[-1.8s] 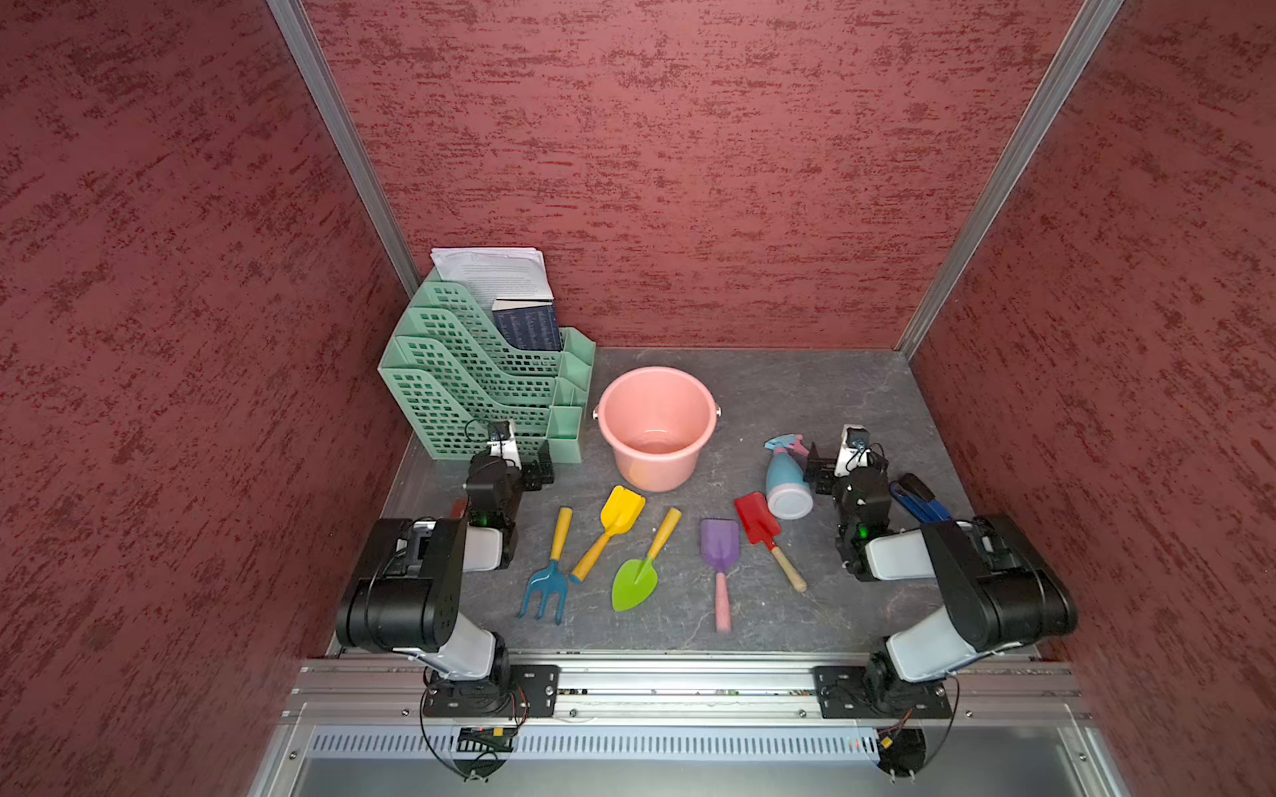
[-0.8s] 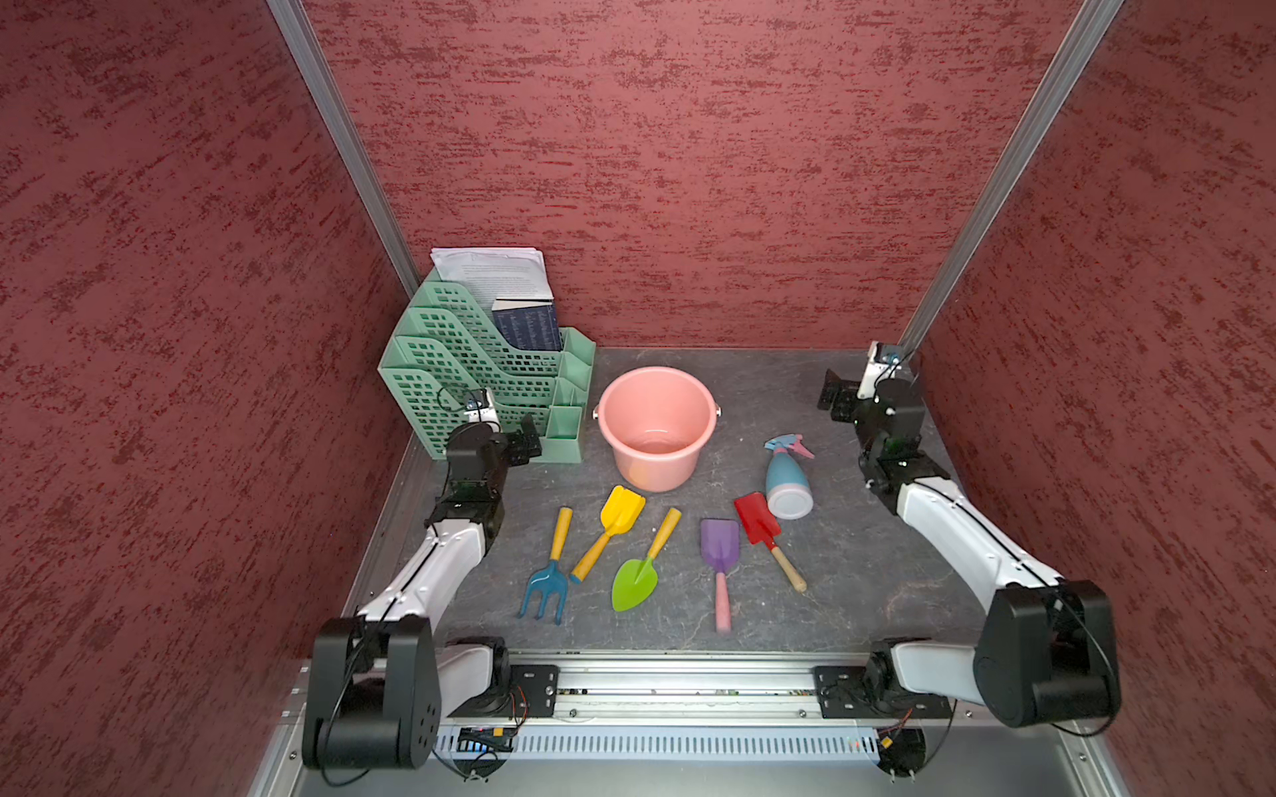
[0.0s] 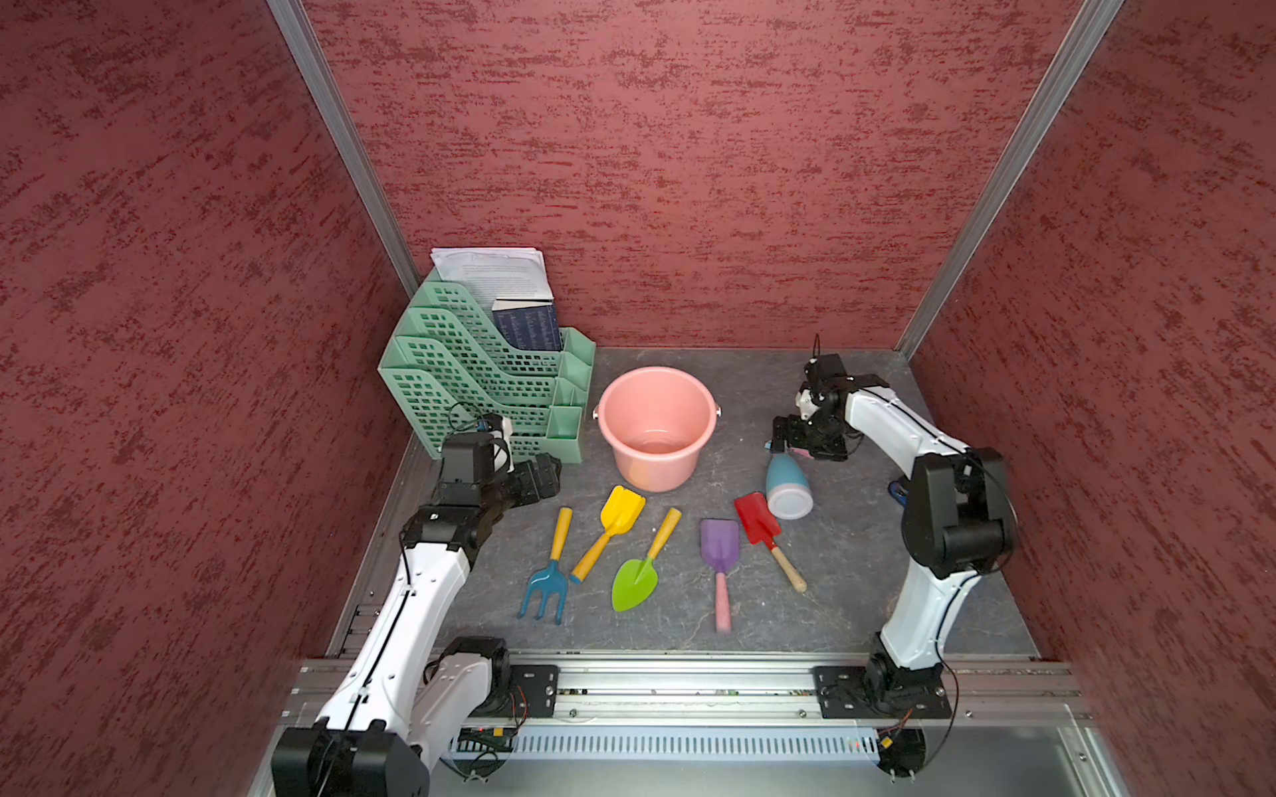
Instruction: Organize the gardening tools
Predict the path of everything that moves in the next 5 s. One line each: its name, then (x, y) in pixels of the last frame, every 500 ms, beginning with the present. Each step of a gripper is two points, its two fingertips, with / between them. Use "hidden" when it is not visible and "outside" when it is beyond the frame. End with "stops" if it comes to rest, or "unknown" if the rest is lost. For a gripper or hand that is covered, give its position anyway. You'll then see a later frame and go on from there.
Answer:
blue spray bottle: (788, 480) (788, 480) (788, 480) (788, 480) (790, 467) (794, 433) (785, 408) (771, 391) stops
robot's left gripper: (513, 475)/(560, 464) (519, 479)/(565, 468) (519, 479)/(565, 468) (519, 481)/(565, 470) (522, 483)/(567, 472) (545, 491)/(589, 482) (557, 497)/(600, 488) stops
robot's right gripper: (772, 449)/(815, 456) (765, 450)/(800, 452) (769, 458)/(794, 460) (773, 453)/(788, 454) (779, 430)/(794, 432) (794, 398)/(809, 401) (788, 360)/(803, 362) (771, 354)/(786, 355) (764, 364)/(778, 364) (751, 377)/(790, 375) (758, 383)/(802, 383)

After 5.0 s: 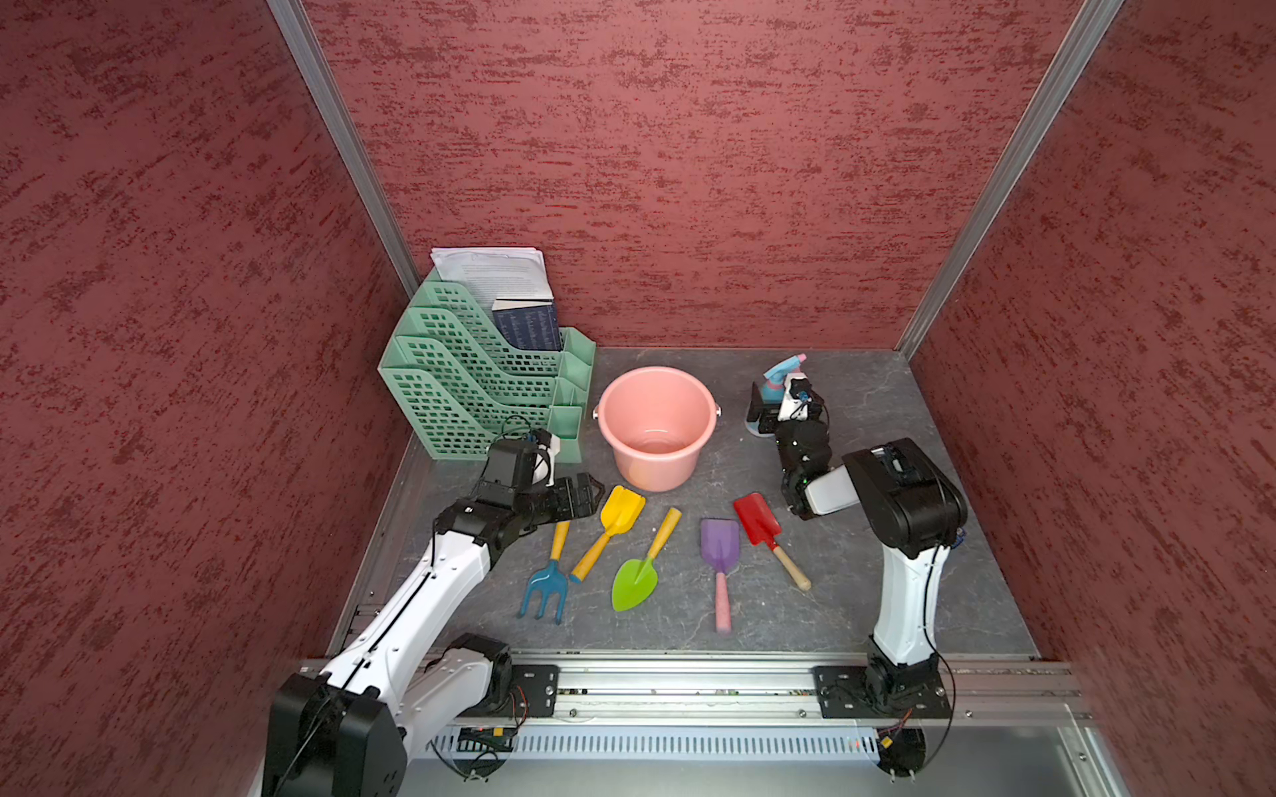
blue hand rake with yellow handle: (550, 570) (550, 570) (550, 570) (550, 570) (550, 570) (556, 569) (556, 571) (565, 549) (621, 537) (640, 533) (646, 530)
robot's left gripper: (561, 498)/(604, 490) (558, 509)/(604, 501) (539, 523)/(586, 516) (540, 525)/(579, 521) (547, 523)/(579, 520) (555, 522)/(569, 521) (556, 525)/(567, 524) (549, 488)/(562, 486) (600, 483)/(612, 476) stops
robot's right gripper: (758, 383)/(802, 383) (759, 384)/(810, 388) (755, 437)/(804, 439) (746, 466)/(793, 463) (745, 471)/(792, 468) (744, 471)/(791, 469) (742, 472)/(789, 470) (714, 491)/(754, 481) (670, 541)/(693, 519) (655, 553)/(667, 537) (651, 548)/(657, 541)

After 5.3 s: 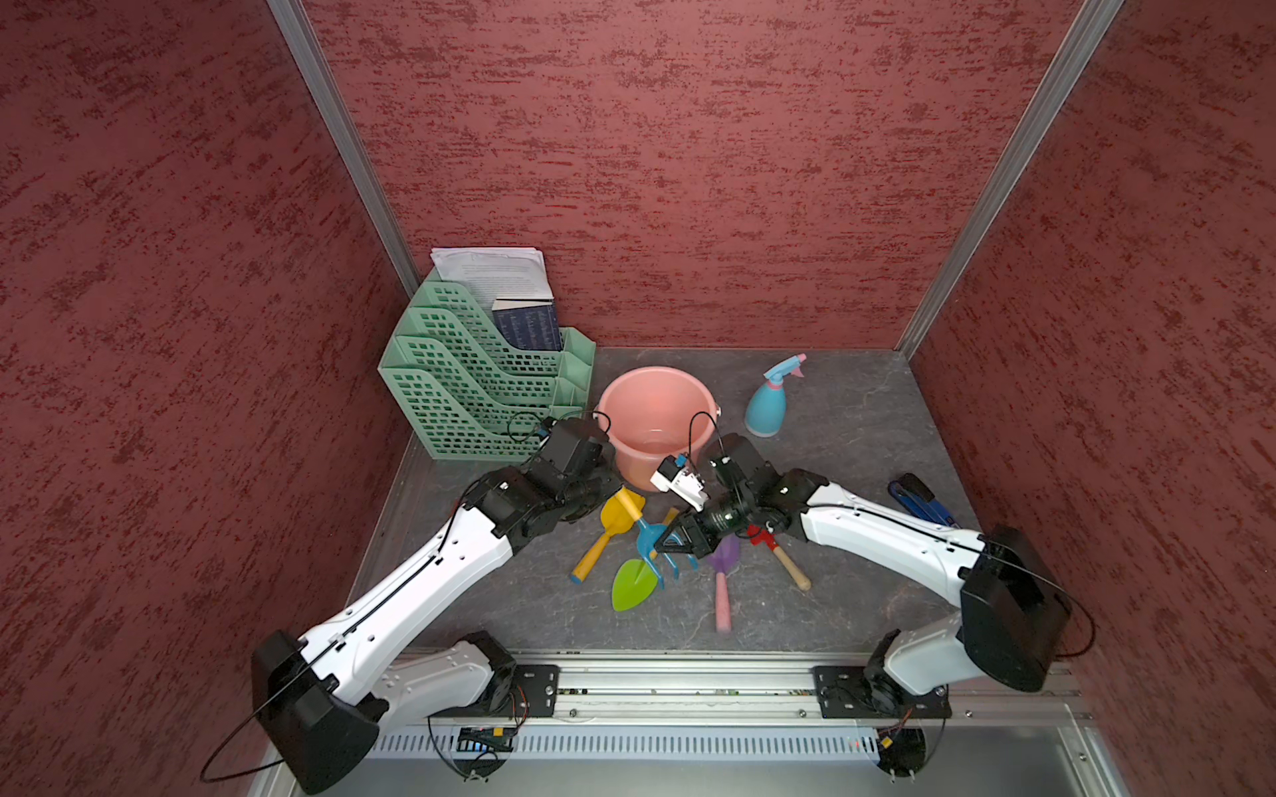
blue hand rake with yellow handle: (648, 528) (664, 546) (687, 557) (696, 582) (696, 588) (695, 588) (684, 583) (667, 492) (671, 378) (669, 370) (674, 383)
robot's left gripper: (606, 481)/(616, 473) (597, 486)/(650, 483) (624, 514)/(651, 567) (647, 538)/(645, 582) (661, 548)/(656, 568) (660, 558)/(657, 570) (653, 565)/(651, 578) (631, 489)/(638, 501) (665, 382)/(675, 389) (667, 383)/(676, 387) (673, 391)/(682, 395)
robot's right gripper: (655, 550)/(656, 549) (671, 559)/(672, 557) (706, 573)/(708, 571) (706, 594)/(707, 592) (702, 602)/(704, 600) (703, 603)/(705, 601) (698, 575)/(728, 541) (722, 506)/(767, 494) stops

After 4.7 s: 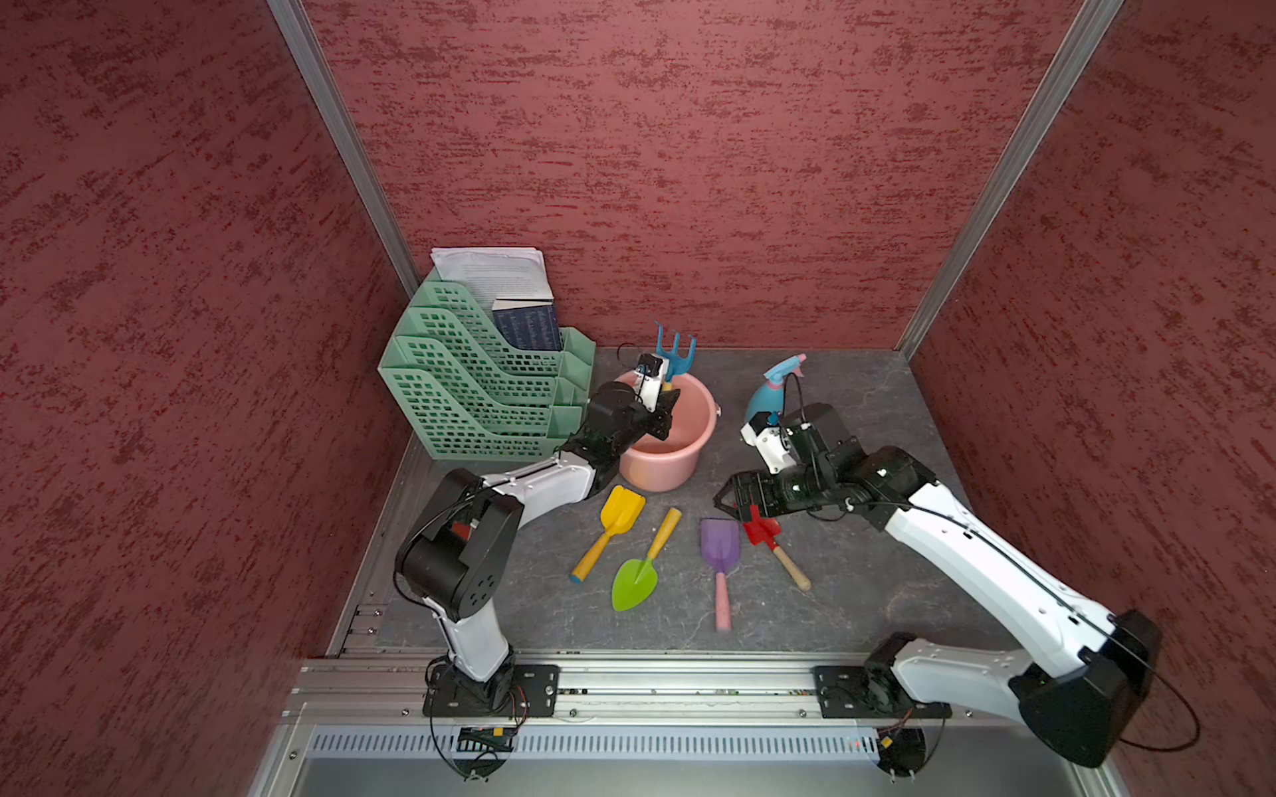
blue hand rake with yellow handle: (672, 373) (676, 391) (653, 412) (641, 423) stops
red shovel with wooden handle: (768, 534) (768, 534) (768, 534) (768, 534) (768, 531) (772, 517) (776, 502) (759, 445) (718, 373) (668, 372) (648, 379)
robot's left gripper: (669, 387)/(678, 391) (670, 389)/(686, 396) (664, 387)/(691, 398) (655, 382)/(701, 404) (628, 436)/(674, 458) (617, 452)/(663, 471) (611, 461)/(657, 480) (599, 480)/(646, 494) (591, 492)/(638, 502) stops
robot's right gripper: (715, 502)/(757, 495) (717, 506)/(759, 499) (719, 505)/(761, 498) (740, 534)/(787, 530) (758, 556)/(794, 553) (775, 562)/(783, 561) (775, 548)/(784, 547) (763, 477)/(772, 477) (708, 401)/(716, 400) (658, 395)/(666, 393) (640, 402)/(647, 400)

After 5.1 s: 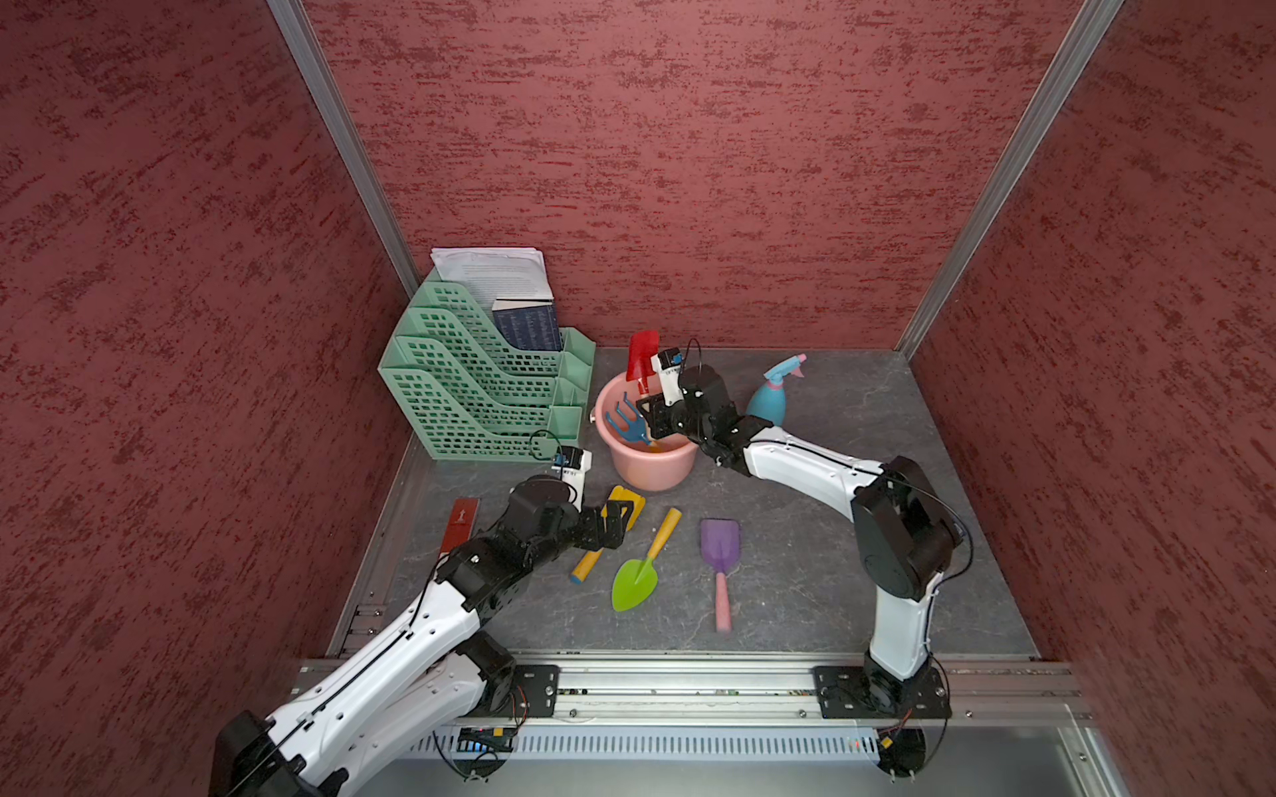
red shovel with wooden handle: (646, 381) (646, 412) (646, 412) (646, 412) (646, 412) (646, 412) (646, 412) (646, 412) (646, 412) hidden hidden
yellow scoop: (612, 528) (612, 528) (612, 528) (612, 528) (612, 528) (612, 528) (611, 528) (610, 529) (624, 515) (655, 431) (674, 385)
robot's left gripper: (585, 498)/(632, 506) (581, 500)/(628, 508) (575, 518)/(622, 524) (577, 532)/(621, 540) (590, 529)/(629, 538) (586, 541)/(617, 548) (593, 545)/(609, 548) (598, 547)/(605, 549) (612, 540)/(621, 543) (646, 454)/(654, 458) (666, 373)/(674, 377)
robot's right gripper: (639, 402)/(646, 400) (633, 399)/(654, 394) (632, 393)/(662, 386) (668, 427)/(701, 419) (689, 466)/(722, 458) (697, 473)/(731, 464) (700, 474)/(736, 465) (708, 477)/(744, 468) (711, 479)/(748, 470) stops

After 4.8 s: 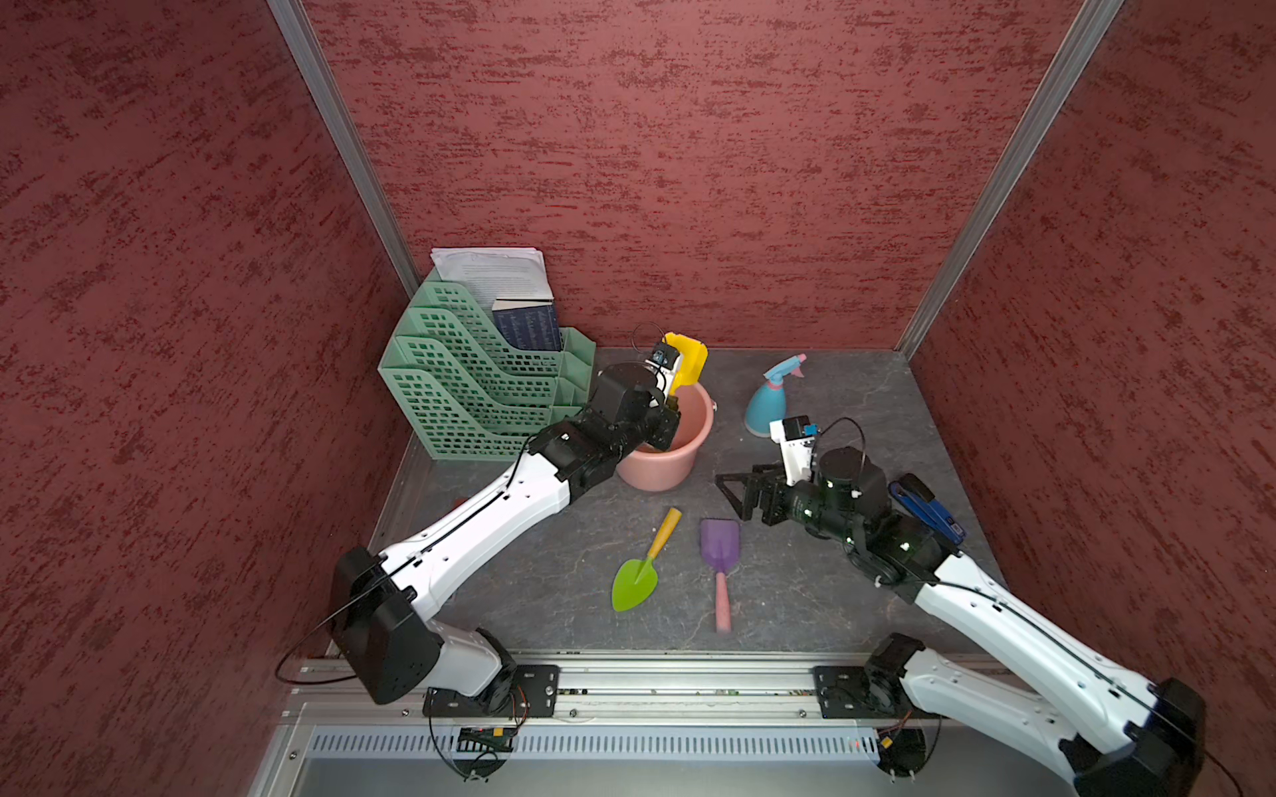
yellow scoop: (674, 381) (673, 392) (672, 403) stops
purple shovel with pink handle: (720, 566) (720, 566) (720, 566) (720, 566) (720, 566) (720, 566) (720, 566) (720, 566) (721, 560) (727, 530) (732, 500)
robot's left gripper: (665, 395)/(673, 399) (669, 381)/(677, 384) (667, 390)/(674, 393) (651, 393)/(684, 404) (646, 394)/(692, 409) (626, 433)/(674, 451) (610, 471)/(656, 484) (604, 473)/(649, 485) (597, 478)/(643, 487) (588, 482)/(634, 490) (586, 487)/(632, 494)
robot's right gripper: (717, 479)/(754, 470) (720, 477)/(757, 470) (721, 476)/(759, 470) (722, 477)/(760, 471) (722, 489)/(760, 485) (721, 516)/(761, 516) (710, 555)/(754, 550) (705, 591)/(744, 583) (711, 600)/(736, 597) (717, 596)/(729, 595) (732, 557)/(744, 556)

